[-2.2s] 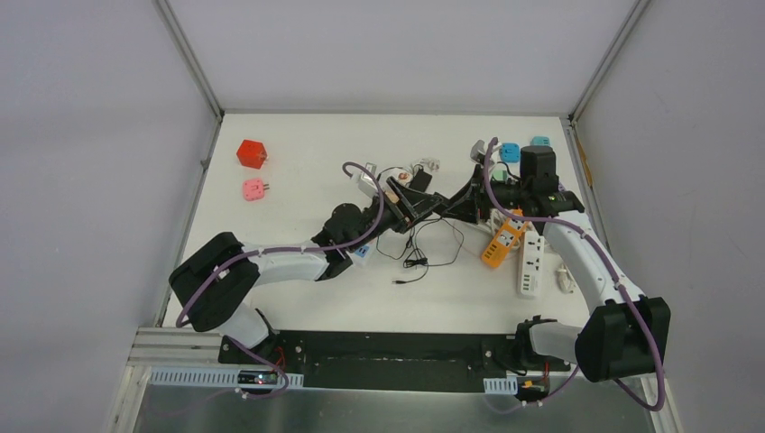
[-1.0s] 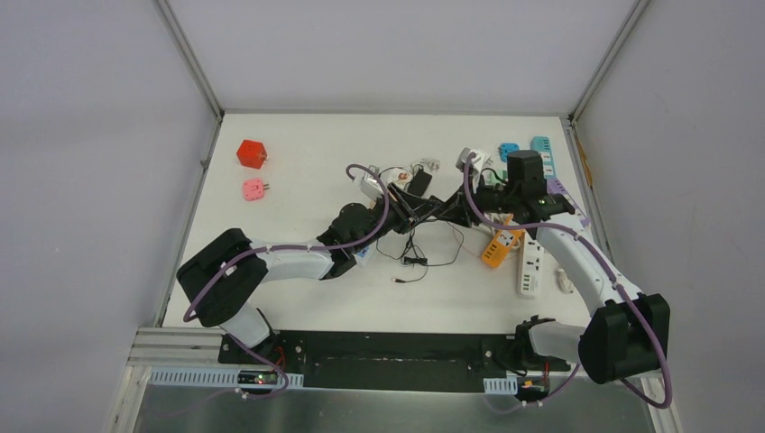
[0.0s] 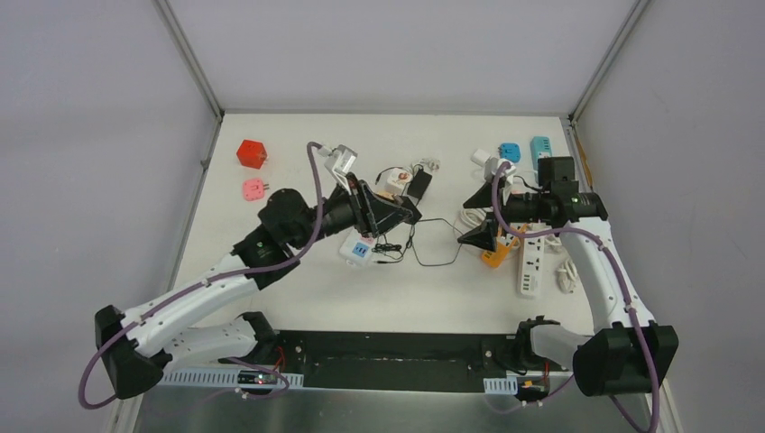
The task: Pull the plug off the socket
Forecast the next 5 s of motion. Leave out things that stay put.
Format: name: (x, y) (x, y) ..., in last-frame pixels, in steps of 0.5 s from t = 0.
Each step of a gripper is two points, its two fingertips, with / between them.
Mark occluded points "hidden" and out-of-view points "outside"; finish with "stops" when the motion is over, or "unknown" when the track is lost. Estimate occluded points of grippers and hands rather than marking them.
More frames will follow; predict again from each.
small black plug adapter with cable: (409, 212) (366, 178) (323, 154) (286, 151) (259, 165) (250, 169) (247, 170) hidden hidden (246, 170) (246, 170)
robot's left gripper: (408, 206)/(412, 209) (369, 170)/(376, 177) (318, 135)/(328, 137) (276, 136)/(284, 134) (259, 157)/(266, 153) (253, 164)/(259, 159) (248, 170)/(260, 158) (257, 156)/(269, 139) (301, 172)/(314, 154) (330, 194)/(353, 191) (341, 203)/(365, 208)

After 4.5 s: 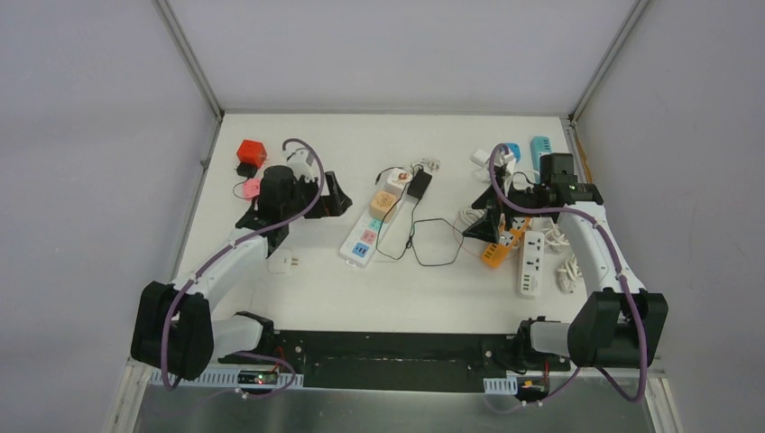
large black power adapter with cable: (420, 183) (420, 183) (420, 183) (420, 183) (420, 183) (420, 183) (419, 183) (417, 180) (415, 176) (413, 173) (412, 169)
robot's left gripper: (328, 195)/(352, 193) (343, 205)/(366, 210) (369, 198)/(392, 209) (384, 194)/(403, 202) (383, 194)/(402, 202) (385, 195)/(400, 201) (386, 195)/(401, 201) (386, 195)/(402, 198) stops
robot's right gripper: (464, 232)/(472, 206) (464, 233)/(471, 208) (463, 234)/(471, 209) (464, 235)/(471, 210) (464, 235)/(471, 209) (464, 235)/(470, 210) (464, 235)/(470, 210) (464, 235)/(470, 210) (464, 236)/(470, 211) (459, 226)/(466, 208) (427, 213)/(428, 214)

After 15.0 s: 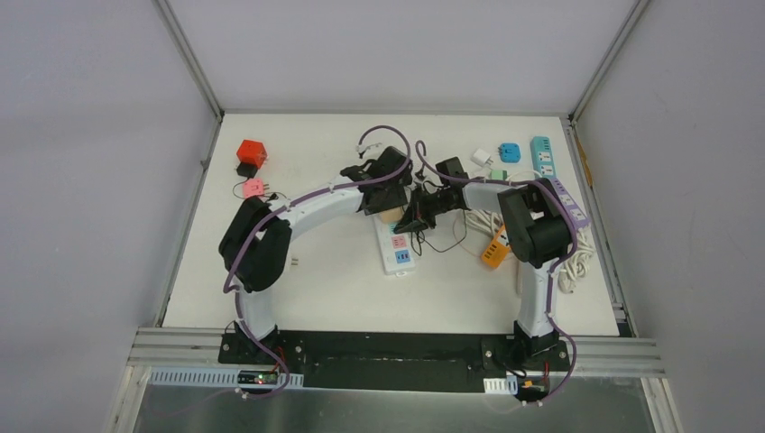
beige cube plug: (390, 212) (385, 213) (385, 213) (388, 214) (373, 224) (347, 231) (319, 224) (296, 209) (269, 210) (261, 219) (254, 228)
robot's left gripper: (391, 206)/(407, 203) (387, 209)/(402, 204) (386, 209)/(402, 207) (389, 206)/(405, 200) (372, 218)/(389, 216) (354, 224)/(370, 227) (320, 218)/(336, 218) (291, 203)/(305, 197) (263, 205)/(273, 193) (256, 217)/(264, 204) (246, 227)/(260, 201)
robot's right gripper: (396, 232)/(396, 232) (393, 233)/(393, 233) (392, 235)/(392, 235) (391, 235)/(391, 235) (391, 233)/(391, 233) (410, 224)/(410, 224) (424, 215)/(424, 215) (441, 199)/(441, 200) stops

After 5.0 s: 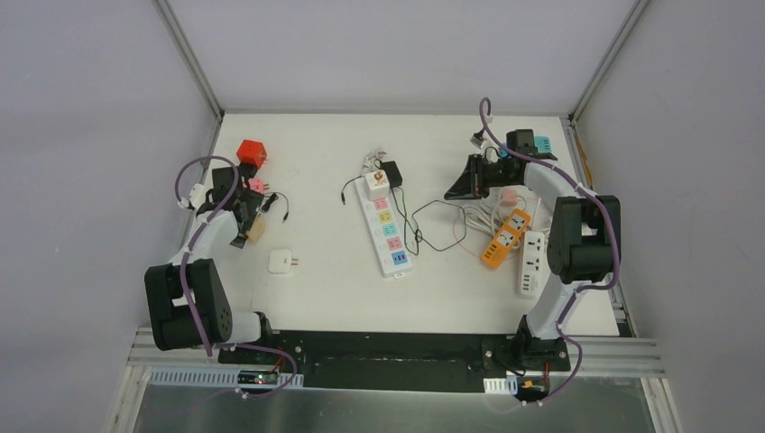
robot's left gripper: (245, 227)/(260, 201) (247, 217)/(262, 191) (296, 207)/(316, 190) (348, 186)/(368, 189) (356, 168)/(375, 182) (367, 132)/(383, 157) (369, 154)/(382, 178) (374, 166)/(387, 188) stops
robot's right gripper: (446, 196)/(446, 196) (447, 196)/(448, 196) (454, 193)/(455, 192) (472, 196)/(484, 183) (470, 212)/(483, 192) (475, 206)/(486, 179) (474, 214)/(483, 190) (473, 216)/(482, 195) stops

